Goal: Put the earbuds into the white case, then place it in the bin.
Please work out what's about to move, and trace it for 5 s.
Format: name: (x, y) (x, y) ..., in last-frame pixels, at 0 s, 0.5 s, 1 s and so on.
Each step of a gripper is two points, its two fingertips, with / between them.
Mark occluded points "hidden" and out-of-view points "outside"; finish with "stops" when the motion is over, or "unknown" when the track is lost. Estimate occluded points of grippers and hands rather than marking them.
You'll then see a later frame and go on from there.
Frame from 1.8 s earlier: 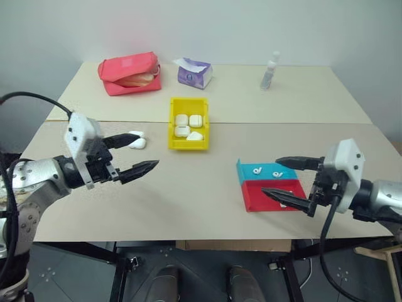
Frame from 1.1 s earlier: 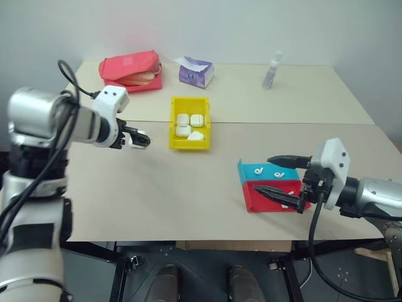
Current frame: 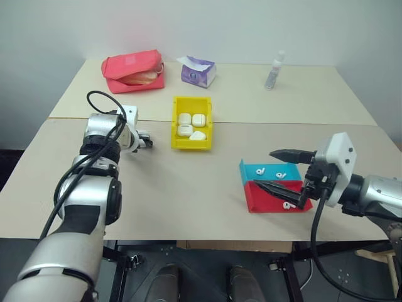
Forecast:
white earbud charging case: (137, 140) (140, 138) (135, 134) (134, 129) (154, 168) (166, 187) (168, 191) stops
left gripper: (134, 140)/(152, 143) (135, 139)/(153, 142) (129, 133)/(147, 139) (129, 125)/(145, 141) (155, 160)/(157, 180) (167, 177)/(166, 198) (167, 179)/(165, 204) (166, 181)/(164, 209) (166, 182)/(163, 208) (165, 181)/(163, 209) (165, 183)/(163, 206)
right gripper: (269, 154)/(252, 181) (268, 154)/(252, 181) (268, 158)/(252, 185) (266, 163)/(250, 189) (260, 169)/(244, 195) (258, 172)/(241, 198) (257, 173)/(241, 200) (255, 176)/(241, 206) (252, 183)/(241, 213) stops

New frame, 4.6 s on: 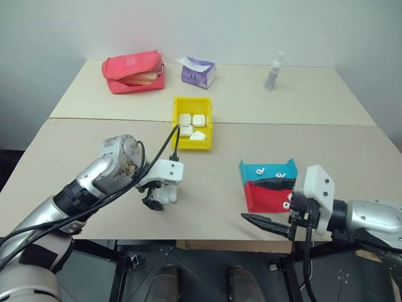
white earbud charging case: (168, 193) (166, 193) (173, 145) (203, 108) (227, 130) (225, 138) (223, 141) (222, 141) (224, 142) (236, 137) (241, 138)
white earbud: (286, 204) (286, 204) (286, 204) (286, 204) (286, 204) (286, 204) (286, 204) (286, 204) (276, 191) (280, 122) (252, 115)
left gripper: (165, 181)/(163, 209) (165, 184)/(163, 205) (171, 138)/(178, 159) (199, 104)/(217, 123) (222, 125)/(239, 150) (221, 133)/(237, 157) (219, 137)/(236, 159) (218, 137)/(235, 159) (220, 137)/(237, 161) (233, 130)/(246, 159) (238, 131)/(251, 160)
right gripper: (252, 183)/(241, 214) (251, 184)/(239, 215) (252, 186)/(239, 216) (263, 174)/(253, 203) (286, 183)/(282, 201) (285, 192)/(283, 209) (285, 197)/(284, 211) (285, 201)/(283, 208) (276, 187)/(274, 194) (278, 118)/(274, 125) (252, 109)/(246, 116)

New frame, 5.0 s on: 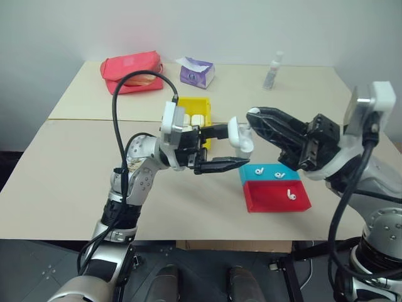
white earbud charging case: (241, 138) (240, 138) (239, 142) (231, 136) (227, 132) (222, 133) (219, 133) (219, 133) (219, 133) (226, 132) (236, 133)
white earbud: (252, 115) (246, 123) (242, 133) (234, 129) (229, 124) (223, 125) (220, 126) (220, 126) (220, 126) (228, 123) (238, 125)
white earbud: (258, 171) (258, 171) (258, 171) (258, 171) (258, 171) (258, 171) (258, 171) hidden (252, 171) (266, 147) (281, 115)
left gripper: (238, 131)/(251, 160) (237, 131)/(250, 162) (237, 134)/(249, 164) (228, 128)/(240, 158) (223, 126)/(237, 153) (217, 126)/(234, 153) (214, 127)/(231, 154) (214, 127)/(231, 154) (214, 127)/(231, 154) (223, 125)/(238, 152) (232, 126)/(246, 154)
right gripper: (252, 109)/(246, 116) (246, 115)/(239, 124) (249, 118)/(237, 137) (284, 101)/(266, 123) (252, 142)/(258, 167) (251, 157)/(260, 171) (251, 165)/(259, 175) (251, 167)/(256, 174) (251, 168)/(255, 174) (264, 145)/(265, 153) (280, 110)/(274, 120)

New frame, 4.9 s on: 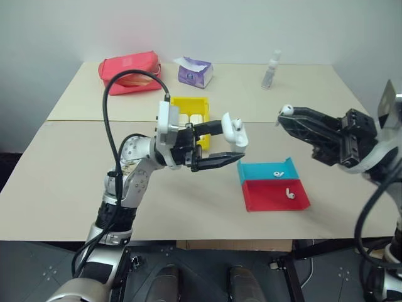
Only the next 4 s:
white earbud charging case: (236, 133) (238, 132) (241, 132) (244, 136) (247, 142) (241, 135) (209, 103) (197, 113) (195, 118)
white earbud: (285, 113) (268, 124) (251, 134) hidden hidden hidden hidden hidden hidden
left gripper: (231, 126)/(246, 154) (234, 126)/(247, 154) (237, 125)/(249, 154) (240, 128)/(251, 157) (242, 133)/(254, 161) (237, 126)/(249, 151) (202, 98)/(220, 110) (186, 103)/(204, 108) (169, 101)/(192, 118)
right gripper: (283, 109)/(278, 118) (267, 116)/(261, 130) (252, 124)/(243, 142) (245, 126)/(235, 145) (237, 130)/(230, 141) (245, 128)/(242, 132) (260, 132)/(259, 135) (258, 137)/(257, 139) (263, 152)/(261, 155)

